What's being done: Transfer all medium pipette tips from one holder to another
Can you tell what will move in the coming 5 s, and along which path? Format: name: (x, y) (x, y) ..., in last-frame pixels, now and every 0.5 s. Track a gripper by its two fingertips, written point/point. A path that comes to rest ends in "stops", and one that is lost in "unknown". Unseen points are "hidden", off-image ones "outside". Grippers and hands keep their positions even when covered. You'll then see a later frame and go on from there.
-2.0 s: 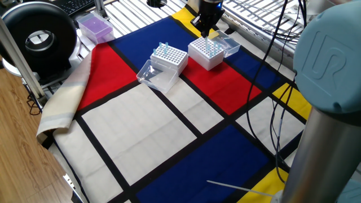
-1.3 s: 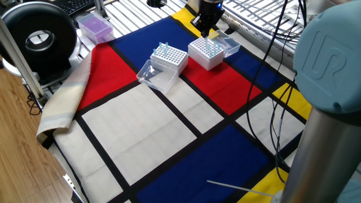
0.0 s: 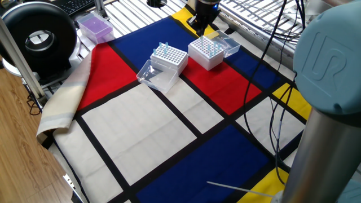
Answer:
blue pipette tip: (202, 42) (204, 43) (204, 43) (201, 43) (201, 43) (201, 43) (187, 47) stops
gripper: (200, 37)/(201, 37) (200, 37)/(201, 37) (201, 39)/(205, 37) (203, 40)/(207, 37) (201, 39)/(205, 37) (194, 35)/(197, 32) (185, 32)/(188, 29) (184, 34)/(187, 32) (185, 39)/(189, 36) (186, 42)/(190, 40) (187, 45)/(191, 43)

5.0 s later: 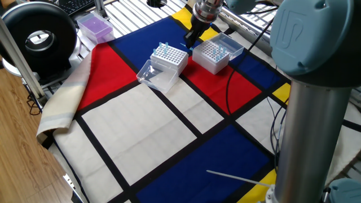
blue pipette tip: (187, 47) (187, 47) (187, 47) (187, 47) (187, 47) (187, 47) (187, 47) (188, 46) (191, 41) (197, 34) (205, 32)
gripper: (188, 48)/(191, 45) (190, 49)/(194, 46) (192, 51)/(196, 48) (193, 52)/(196, 49) (193, 52)/(196, 50) (193, 51)/(196, 49) (196, 49)/(198, 47) (199, 46)/(199, 45) (200, 41)/(200, 41) (202, 37)/(203, 37) (211, 33)/(211, 33)

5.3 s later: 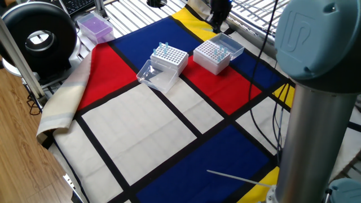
blue pipette tip: (209, 30) (220, 37) (228, 43) (230, 47) (228, 48) (227, 50) (227, 50) (229, 49) (231, 48) stops
gripper: (215, 33)/(216, 32) (227, 40)/(227, 40) (234, 47)/(235, 46) (237, 50)/(237, 50) (236, 51)/(236, 51) (234, 53)/(235, 52) (231, 54)/(232, 53) (234, 53)/(235, 53) (238, 51)/(238, 51) (238, 50)/(238, 50) (234, 50)/(234, 50)

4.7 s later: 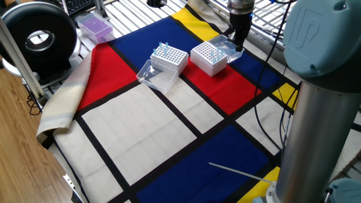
blue pipette tip: (232, 48) (232, 48) (227, 47) (227, 47) (227, 47) (227, 47) (232, 45) (232, 45) (235, 46) (238, 47) (240, 48)
gripper: (237, 50)/(237, 50) (232, 51)/(232, 50) (232, 49)/(232, 49) (234, 47)/(234, 47) (238, 46)/(238, 46) (242, 45)/(242, 45) (244, 46)/(244, 45) (245, 46)/(245, 46) (245, 49)/(245, 48) (247, 50)/(247, 49) (249, 49)/(249, 49)

